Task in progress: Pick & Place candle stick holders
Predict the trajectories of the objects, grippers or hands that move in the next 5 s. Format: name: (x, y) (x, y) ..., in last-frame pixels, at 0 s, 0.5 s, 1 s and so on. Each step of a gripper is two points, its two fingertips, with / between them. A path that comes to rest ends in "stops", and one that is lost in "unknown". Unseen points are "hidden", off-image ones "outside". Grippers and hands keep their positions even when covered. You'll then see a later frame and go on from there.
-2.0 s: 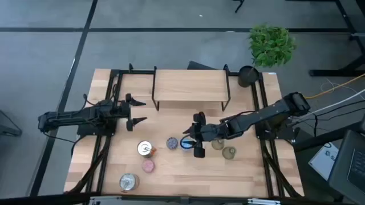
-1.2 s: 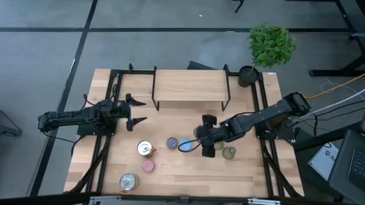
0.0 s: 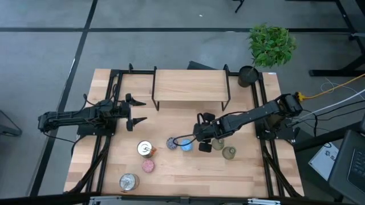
green glass candlestick holder: hidden hidden (200, 142) (204, 138) (207, 123) (209, 101) (214, 83) (216, 73) (216, 73) stops
robot's right gripper: (199, 135)/(200, 132) (200, 136)/(201, 135) (203, 136)/(203, 135) (208, 130)/(208, 130) (211, 118)/(211, 117) (212, 94)/(213, 93) (219, 76)/(219, 75) (221, 67)/(221, 66) (220, 70)/(220, 70) stops

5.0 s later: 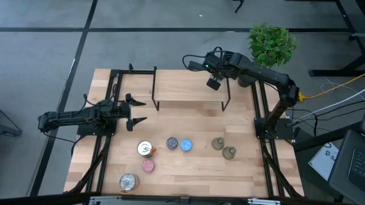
robot's right gripper: (218, 72)/(219, 70) (215, 69)/(218, 64) (214, 78)/(217, 73) (212, 104)/(214, 98) (208, 129)/(209, 123) (202, 157)/(202, 150) (217, 157)/(219, 151) (220, 149)/(222, 144) (219, 146)/(220, 141) (221, 145)/(222, 142) (221, 144)/(222, 143)

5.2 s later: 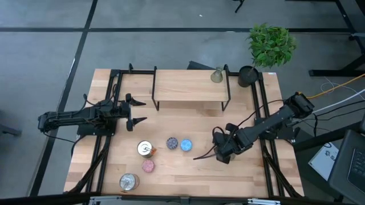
green glass candlestick holder: (220, 147) (218, 145) (215, 143) (213, 130) (211, 113) (214, 89) (216, 86) stops
robot's right gripper: (221, 145)/(222, 144) (220, 150)/(220, 149) (219, 143)/(219, 143) (217, 127)/(217, 126) (215, 110)/(216, 109) (219, 88)/(219, 87) (221, 83)/(221, 82) stops

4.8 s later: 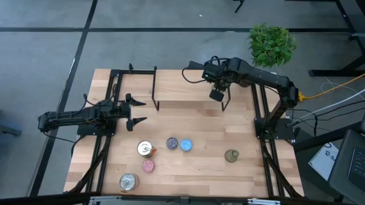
robot's right gripper: (220, 85)/(220, 84) (219, 85)/(221, 82) (220, 83)/(222, 79) (220, 104)/(220, 104) (216, 103)/(216, 103) (218, 96)/(218, 96) (216, 93)/(216, 93) (217, 89)/(217, 89) (217, 93)/(217, 93) (220, 90)/(220, 90) (218, 93)/(218, 93)

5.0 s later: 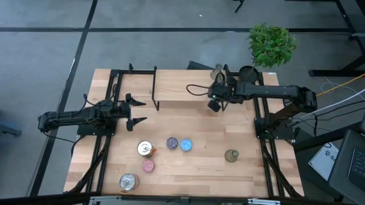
robot's right gripper: (218, 93)/(218, 93) (210, 116)/(210, 116) (208, 139)/(208, 138) (209, 156)/(210, 154) (216, 165)/(219, 161) (229, 162)/(233, 157) (231, 159)/(234, 154) (231, 159)/(234, 154) (230, 159)/(234, 154) (227, 156)/(230, 152) (229, 154)/(231, 152)

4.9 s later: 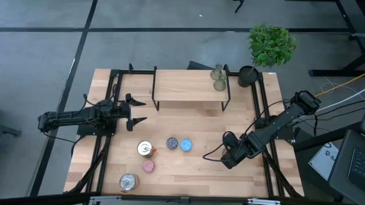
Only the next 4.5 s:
green glass candlestick holder: (228, 153) (228, 152) hidden hidden hidden (213, 122) (212, 111) (217, 98) hidden hidden
robot's right gripper: (229, 154)/(231, 152) (229, 153)/(230, 152) (231, 152)/(232, 151) (231, 149)/(232, 148) (229, 143)/(229, 143) (221, 125)/(222, 124) (218, 108)/(218, 107) (222, 95)/(222, 94) (225, 94)/(225, 93) (225, 93)/(225, 92)

